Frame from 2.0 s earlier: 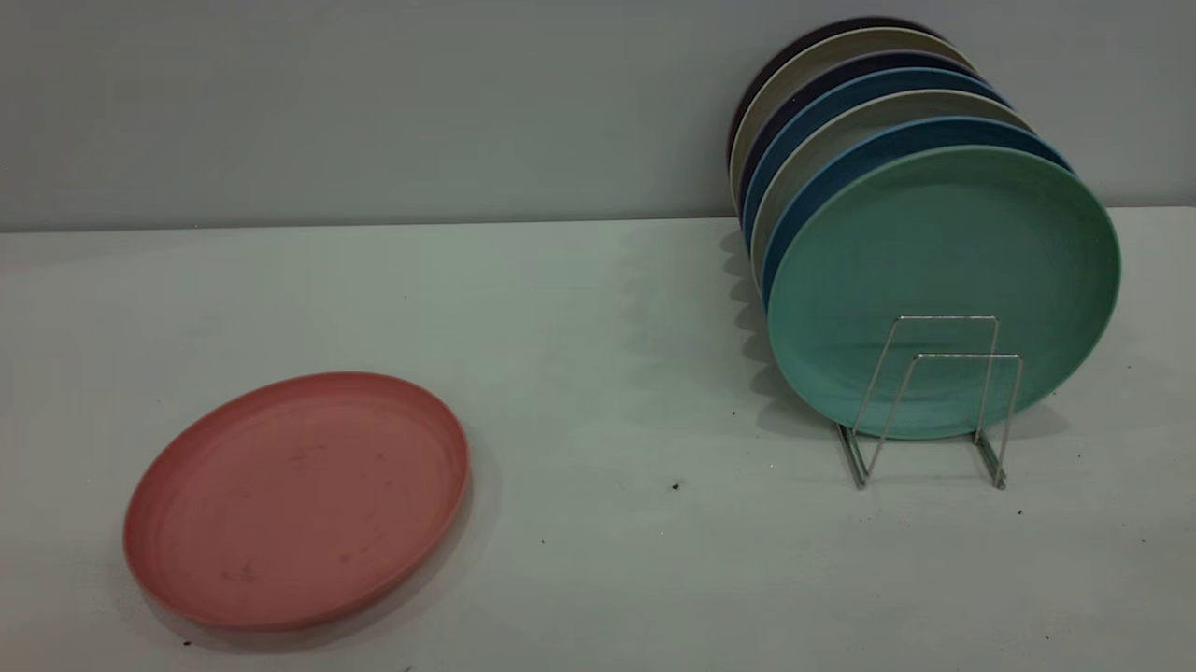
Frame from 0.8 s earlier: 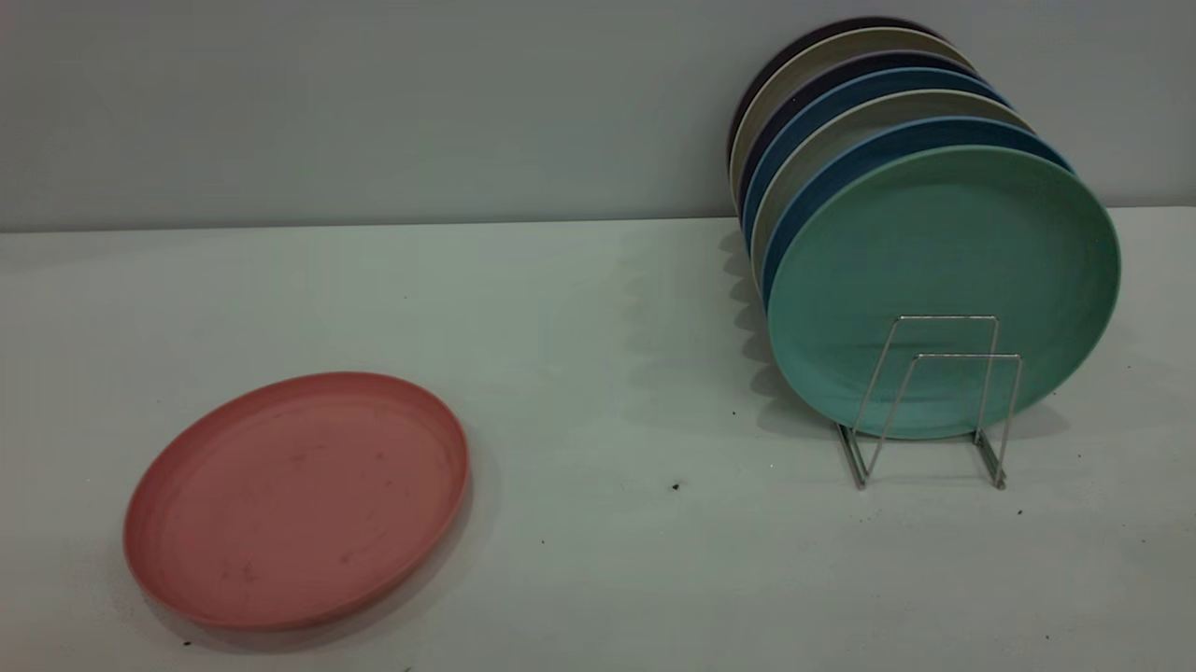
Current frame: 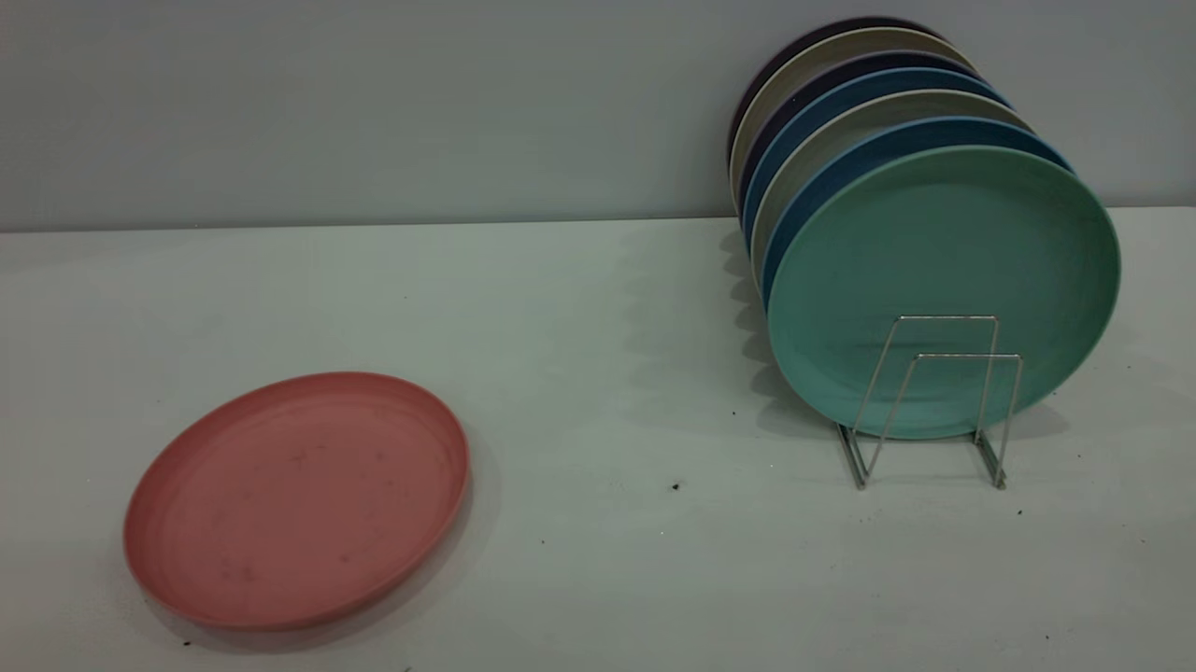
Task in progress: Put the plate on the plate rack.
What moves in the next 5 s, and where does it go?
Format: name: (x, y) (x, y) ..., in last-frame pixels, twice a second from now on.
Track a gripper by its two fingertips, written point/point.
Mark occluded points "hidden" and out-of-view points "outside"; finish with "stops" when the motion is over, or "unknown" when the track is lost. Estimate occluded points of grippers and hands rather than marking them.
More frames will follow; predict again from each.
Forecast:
pink plate: (297, 500) (297, 500) (297, 500) (297, 500) (297, 500) (297, 500) (297, 500) (292, 505) (297, 447) (350, 410) (422, 402)
robot's left gripper: outside outside outside outside/(14, 464) (66, 528)/(143, 508) (105, 588)/(178, 565) (121, 583)/(177, 562) (145, 556)/(149, 554) (117, 424)/(118, 424) (246, 336)/(248, 336) (322, 253)/(323, 254)
robot's right gripper: outside outside outside outside outside outside outside outside outside (1174, 290)/outside (1002, 263)/(1032, 279)

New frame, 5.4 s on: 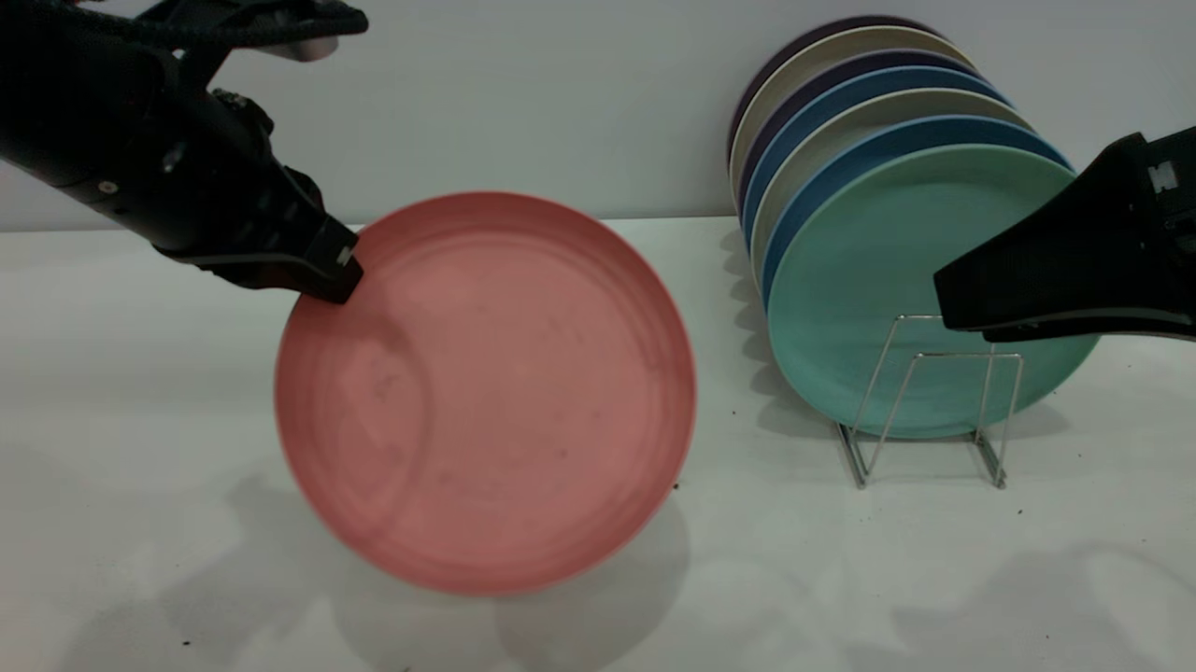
pink plate: (486, 394) (579, 334) (673, 274) (678, 270) (684, 265) (710, 260) (756, 218) (774, 229) (780, 252) (786, 274) (799, 287)
robot's left gripper: (350, 282)/(351, 282) (427, 247)/(430, 247) (491, 196)/(493, 196) (507, 170)/(509, 170) (500, 169)/(502, 169) (518, 197)/(520, 196) (553, 160)/(556, 159) (558, 179)/(561, 178) (560, 209)/(564, 208) (570, 215)/(573, 214) (577, 214)/(582, 212)
robot's right gripper: (946, 299)/(976, 314) (945, 296)/(975, 311) (948, 295)/(980, 308) (937, 260)/(968, 279) (937, 260)/(968, 278) (937, 256)/(967, 274) (916, 241)/(946, 265) (884, 258)/(908, 287) (887, 260)/(903, 280) (890, 265)/(904, 281) (901, 283)/(909, 290)

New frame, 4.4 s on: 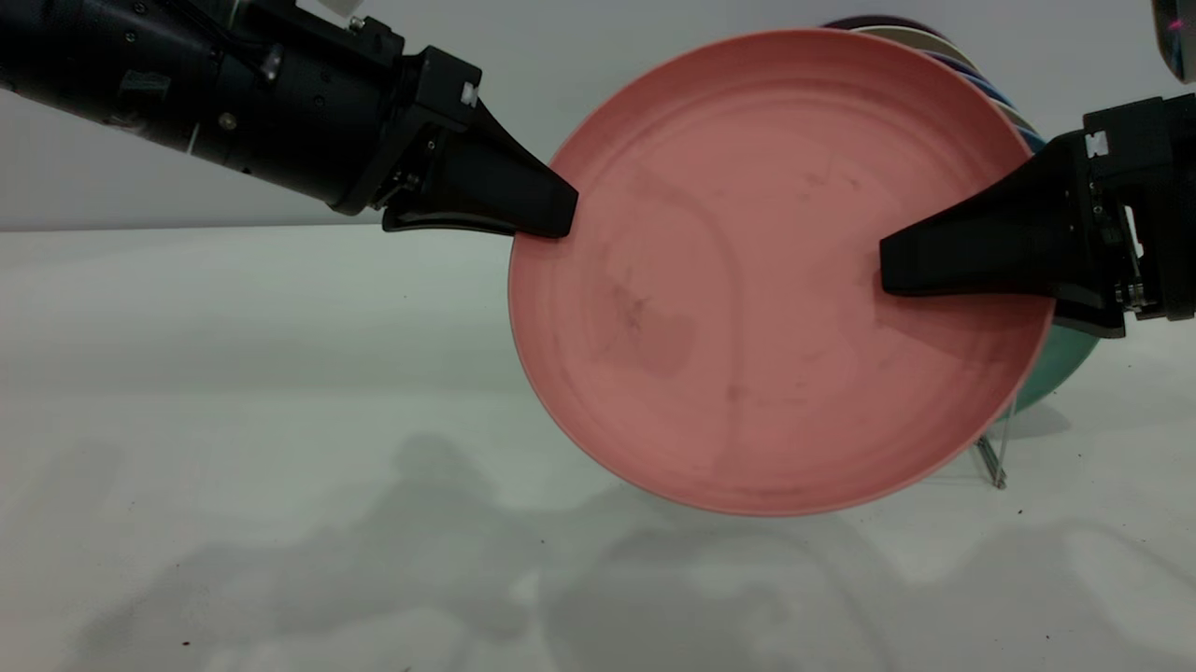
pink plate: (785, 273) (798, 285) (843, 352) (931, 396) (997, 380) (1036, 358) (1049, 273) (1044, 187) (1030, 167) (1001, 219) (995, 193)
robot's left gripper: (569, 215)/(572, 214) (576, 214)/(581, 212) (576, 218)/(597, 206) (391, 178)/(419, 154) (207, 273)/(244, 253) (6, 413)/(61, 408) outside stops
robot's right gripper: (890, 265)/(904, 282) (900, 279)/(908, 286) (938, 352)/(948, 355) (1010, 389)/(1021, 385) (1088, 318)/(1098, 307) (1105, 313)/(1112, 299) (1114, 199)/(1119, 181) (1123, 115)/(1125, 96) (1103, 93)/(1105, 74) (1064, 151)/(1064, 134) (1061, 127)/(1061, 109)

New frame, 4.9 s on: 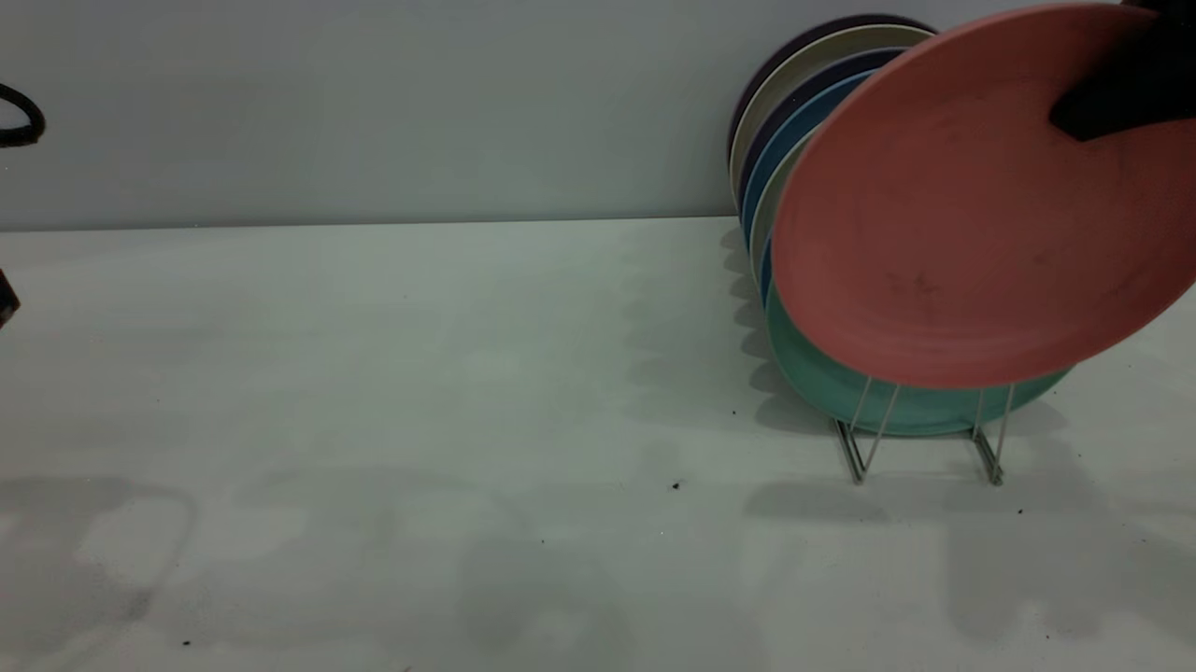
pink plate: (996, 196) (992, 177) (988, 157) (992, 159) (992, 172) (988, 208) (984, 236) (976, 268) (965, 318) stops
robot's right gripper: (1063, 127)/(1062, 109) (1071, 91)/(1070, 75) (1033, 93)/(1031, 78) (1041, 81)/(1040, 67) (1034, 106)/(1033, 91) (1027, 141)/(1026, 127) (1020, 170)/(1019, 157) (1019, 177)/(1017, 159) (1013, 201)/(1013, 171) (1020, 149)/(1031, 129) (1071, 183)/(1110, 193)

